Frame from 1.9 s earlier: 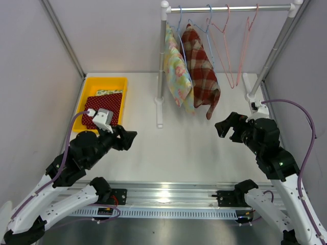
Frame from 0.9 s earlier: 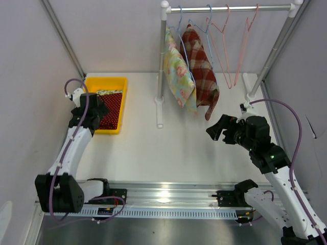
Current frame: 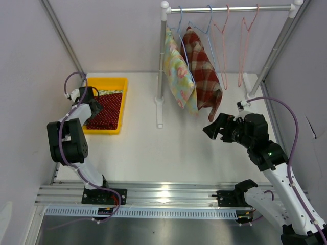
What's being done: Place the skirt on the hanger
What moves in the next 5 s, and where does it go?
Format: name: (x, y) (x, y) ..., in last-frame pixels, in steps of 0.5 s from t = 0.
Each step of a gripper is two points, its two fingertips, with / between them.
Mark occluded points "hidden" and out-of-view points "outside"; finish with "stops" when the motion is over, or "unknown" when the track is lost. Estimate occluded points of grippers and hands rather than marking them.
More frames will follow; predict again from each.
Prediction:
red polka-dot skirt: (102, 111) (103, 112) (98, 107) (118, 98) (142, 121) (163, 155) (166, 159) stops
robot's left gripper: (87, 121)/(97, 112) (93, 118)/(93, 118) (89, 99)/(89, 99) (112, 76)/(112, 76) (158, 133)/(158, 133) (169, 160)/(173, 162) (168, 163)/(173, 166) (167, 164)/(173, 167) (157, 145)/(168, 148) (146, 145)/(158, 145) (151, 147)/(162, 148)
robot's right gripper: (204, 129)/(219, 131) (202, 129)/(217, 130) (201, 127)/(216, 129) (201, 124)/(216, 125) (201, 123)/(216, 125) (192, 142)/(207, 144) (180, 141)/(195, 143) (181, 144)/(182, 144) (188, 145)/(188, 145) (191, 147)/(191, 147) (195, 149)/(195, 149)

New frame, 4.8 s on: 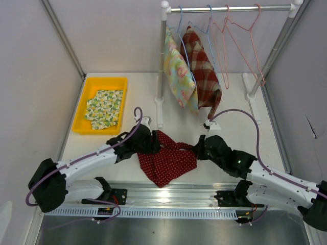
red polka-dot skirt: (166, 160) (167, 159) (168, 158) (169, 155) (174, 137) (181, 117) (181, 131) (181, 148) (181, 151) stops
robot's left gripper: (148, 147)/(160, 147) (154, 148)/(163, 148) (155, 142)/(164, 142) (159, 141)/(163, 141) (159, 115)/(159, 115) (149, 83)/(149, 83) (151, 146)/(151, 146) (145, 157)/(151, 155) (153, 153)/(161, 155) (158, 152)/(167, 157) (159, 153)/(167, 160)
robot's right gripper: (193, 148)/(193, 148) (198, 149)/(198, 149) (202, 149)/(202, 149) (203, 149)/(203, 149) (212, 122)/(212, 122) (218, 86)/(218, 86) (211, 146)/(211, 146) (208, 156)/(216, 159) (209, 161)/(216, 164) (207, 164)/(215, 166) (206, 166)/(216, 169)

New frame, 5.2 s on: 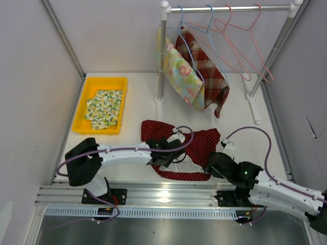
red polka-dot skirt: (180, 152) (180, 152) (180, 152) (181, 143) (178, 136) (172, 133) (174, 129) (178, 128) (179, 134) (180, 137) (180, 138)
robot's left gripper: (158, 153)/(166, 159) (159, 156)/(159, 156) (155, 156)/(155, 156) (143, 141)/(143, 141) (125, 108)/(125, 108) (116, 108)/(116, 108) (125, 100)/(125, 100) (137, 100)/(137, 100) (142, 135)/(142, 135) (141, 144)/(146, 143) (137, 135)/(144, 135)
robot's right gripper: (205, 167)/(216, 170) (202, 171)/(214, 172) (210, 170)/(211, 170) (213, 149)/(213, 149) (225, 118)/(225, 118) (225, 115)/(225, 115) (221, 101)/(221, 101) (217, 102)/(217, 102) (214, 142)/(214, 142) (209, 146)/(220, 152) (221, 89)/(233, 93)

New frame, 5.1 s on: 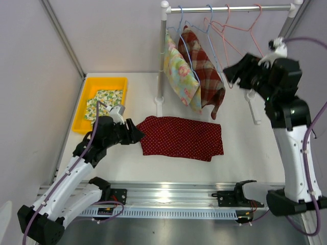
pink wire hanger: (221, 49) (222, 49) (222, 49) (225, 48) (223, 44) (232, 51) (251, 73) (219, 126) (180, 162) (174, 165) (171, 165)
robot's left gripper: (137, 135)/(144, 134) (136, 131)/(144, 132) (135, 133)/(143, 134) (135, 134)/(142, 135) (135, 134)/(142, 135) (135, 134)/(142, 135) (136, 133)/(143, 134) (132, 128)/(140, 129) (129, 131)/(136, 131) (135, 148)/(142, 147) (138, 153)/(146, 152)
robot's right gripper: (225, 69)/(238, 72) (219, 36)/(230, 37) (220, 26)/(230, 27) (222, 27)/(225, 27) (226, 20)/(227, 20) (237, 29)/(237, 29) (263, 48)/(264, 48) (221, 104)/(221, 104) (168, 148)/(169, 147) (163, 148)/(164, 148) (164, 149)/(164, 149)

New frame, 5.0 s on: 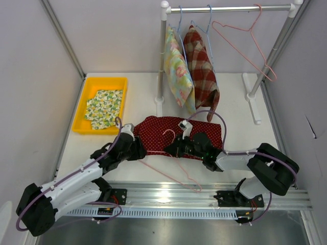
red polka-dot skirt: (180, 138) (180, 138) (180, 138) (180, 138) (179, 138) (176, 142) (175, 144) stops
pink wire hanger: (171, 165) (171, 163) (171, 162) (171, 161) (173, 156) (176, 150) (179, 149) (180, 154) stops
robot's left gripper: (138, 153)/(146, 152) (140, 152)/(147, 152) (141, 152)/(148, 152) (147, 151)/(147, 151) (146, 145)/(146, 145) (138, 143)/(138, 143) (131, 142)/(131, 142) (129, 142)/(129, 142) (132, 141)/(140, 140) (168, 158)/(177, 162) (190, 163)/(199, 169)
robot's right gripper: (164, 149)/(164, 149) (164, 147)/(164, 147) (164, 145)/(165, 145) (164, 144)/(165, 144) (168, 139)/(168, 139) (173, 135)/(174, 135) (177, 134)/(177, 134) (181, 141)/(181, 140) stops

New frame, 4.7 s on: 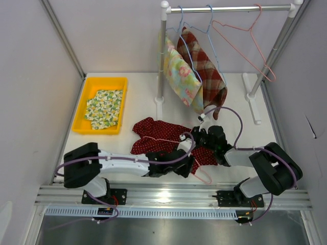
red polka-dot skirt: (174, 145) (174, 145) (174, 145) (175, 148) (176, 152) (177, 156) (178, 157) (178, 156) (178, 155) (178, 154) (177, 153)
pink wire hanger: (180, 154) (180, 154) (179, 153) (181, 151) (183, 149) (185, 148) (185, 148) (186, 147) (186, 139) (186, 138) (185, 137)
robot's left gripper: (182, 163)/(191, 169) (191, 164)/(199, 170) (192, 168)/(192, 168) (194, 168)/(194, 168) (186, 187)/(186, 187) (180, 189)/(184, 192) (169, 166)/(171, 167) (169, 169)/(169, 169) (168, 171)/(168, 171) (165, 173)/(165, 173) (157, 173)/(157, 173)
robot's right gripper: (181, 139)/(181, 139) (181, 139)/(181, 139) (180, 139)/(180, 139) (180, 136)/(180, 136) (181, 133)/(181, 133) (186, 132)/(187, 132) (187, 132)/(187, 132) (186, 131)/(186, 131) (187, 124)/(188, 123) (187, 122)/(188, 122) (184, 121)/(184, 121)

